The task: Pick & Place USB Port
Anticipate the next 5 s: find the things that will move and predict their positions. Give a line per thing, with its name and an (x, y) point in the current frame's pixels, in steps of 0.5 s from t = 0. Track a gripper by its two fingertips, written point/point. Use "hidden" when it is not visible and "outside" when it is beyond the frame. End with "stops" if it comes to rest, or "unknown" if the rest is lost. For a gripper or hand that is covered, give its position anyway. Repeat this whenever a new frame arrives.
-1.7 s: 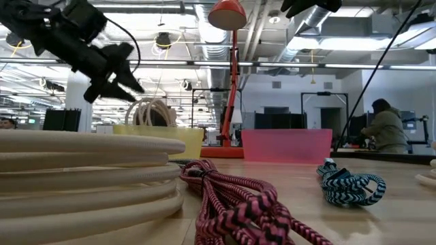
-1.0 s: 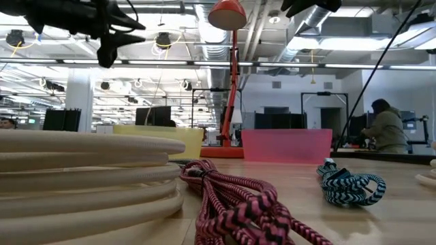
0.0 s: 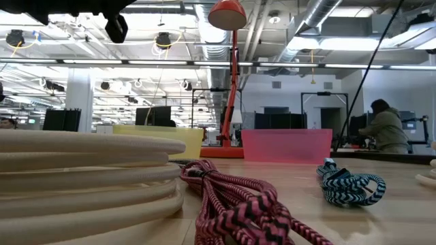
teal braided USB cable: (348, 184) (348, 184) (348, 184) (350, 183) (362, 181) (344, 113) (307, 57) (280, 48) (281, 64) (284, 82) (286, 120)
robot's left gripper: outside outside outside outside outside outside (144, 2)/(144, 2) stops
robot's right gripper: outside (348, 22)/(364, 31) (307, 114)/(346, 125) (316, 165)/(362, 169) (333, 185)/(354, 185) (329, 143)/(330, 144) (278, 43)/(279, 43) (276, 50)/(276, 50) (278, 65)/(278, 65) (281, 84)/(281, 84) (283, 121)/(283, 121)

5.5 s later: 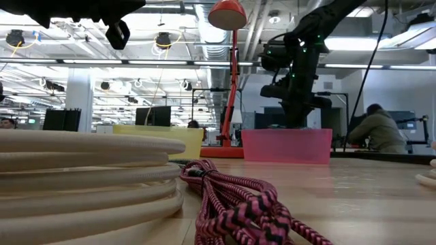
gray braided USB cable: (158, 165) (158, 165) (158, 165) (158, 165) (158, 165) (158, 165) (158, 165) (158, 165) (158, 165) (158, 165) (169, 165)
robot's left gripper: (145, 3)/(144, 3) (145, 4)/(144, 3) (144, 8)/(144, 8) (149, 8)/(149, 8) (154, 42)/(154, 42) (154, 45)/(154, 45) (173, 60)/(172, 60) (175, 104)/(163, 104) (156, 131)/(136, 131) (146, 150)/(126, 153) (152, 165)/(135, 169)
robot's right gripper: (288, 132)/(288, 132) (283, 131)/(288, 132) (263, 98)/(266, 100) (273, 44)/(274, 45) (291, 36)/(292, 37) (304, 39)/(305, 40) (305, 40)/(306, 41) stops

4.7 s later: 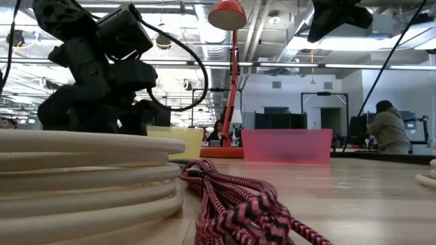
gray braided USB cable: (158, 165) (176, 165) (196, 117) (216, 24) (219, 24) (217, 13) (218, 13) (218, 13) (230, 28) (262, 58) (288, 84)
robot's left gripper: (148, 158)/(130, 162) (152, 160)/(143, 162) (163, 120)/(163, 119) (190, 43)/(190, 42) (201, 30)/(201, 29) (202, 20)/(202, 19) (202, 20)/(202, 19) (202, 20)/(202, 19) (201, 24)/(201, 21) (202, 29)/(202, 20) (202, 29)/(202, 20)
robot's right gripper: (309, 42)/(309, 42) (308, 42)/(309, 42) (309, 42)/(309, 42) (307, 41)/(307, 41) (269, 3)/(269, 3) outside/(254, 3) outside/(236, 16) (225, 0)/(233, 14) (232, 14)/(233, 15) (269, 39)/(270, 40) (285, 72)/(286, 72)

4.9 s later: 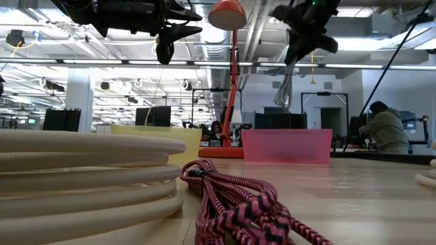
gray braided USB cable: (287, 76) (290, 115) hidden hidden hidden hidden hidden hidden hidden hidden hidden
robot's right gripper: (286, 65)/(287, 66) (284, 105)/(285, 105) (282, 132)/(284, 132) (279, 124)/(284, 125) (277, 81)/(281, 82) (285, 25)/(288, 30) outside outside outside outside outside

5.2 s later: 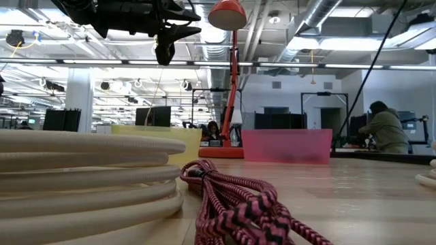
beige coiled cable: (432, 176) (432, 176) (432, 176) (432, 176) (432, 176) hidden (421, 117) (329, 60) (275, 40) (230, 29) (221, 26)
robot's left gripper: (201, 29)/(200, 20) (201, 30)/(200, 20) (201, 29)/(200, 20) (201, 29)/(200, 20) (201, 29)/(200, 20) (201, 29)/(200, 20) (200, 26)/(199, 18) (193, 10)/(192, 1) (193, 4)/outside stops
robot's right gripper: outside outside outside outside outside outside outside (343, 79)/(343, 79) (271, 32)/(271, 32) (243, 36)/(243, 36) (231, 41)/(231, 41)

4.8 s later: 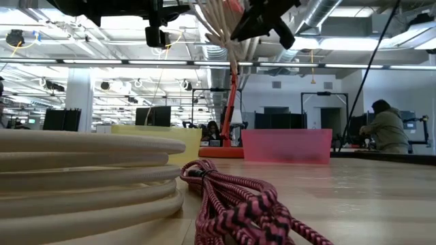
beige coiled cable: (222, 26) (219, 26) (218, 27) (217, 27) (217, 27) (211, 28) (196, 39) (180, 57) (174, 66) (174, 94) (160, 115)
robot's left gripper: (194, 6)/outside (194, 9)/outside (195, 9)/outside (195, 10)/outside (200, 4)/(199, 3) outside outside (160, 13)/(160, 12) (160, 26)/(160, 25) (168, 53)/(168, 53) (158, 93)/(158, 93)
robot's right gripper: (233, 39)/(233, 39) (230, 40)/(230, 40) (230, 39)/(230, 39) (230, 39)/(230, 39) (231, 40)/(231, 40) (215, 26)/(222, 39) (237, 1)/(243, 25) outside (294, 0)/(299, 16) (293, 6)/(297, 18) (293, 7)/(297, 18)

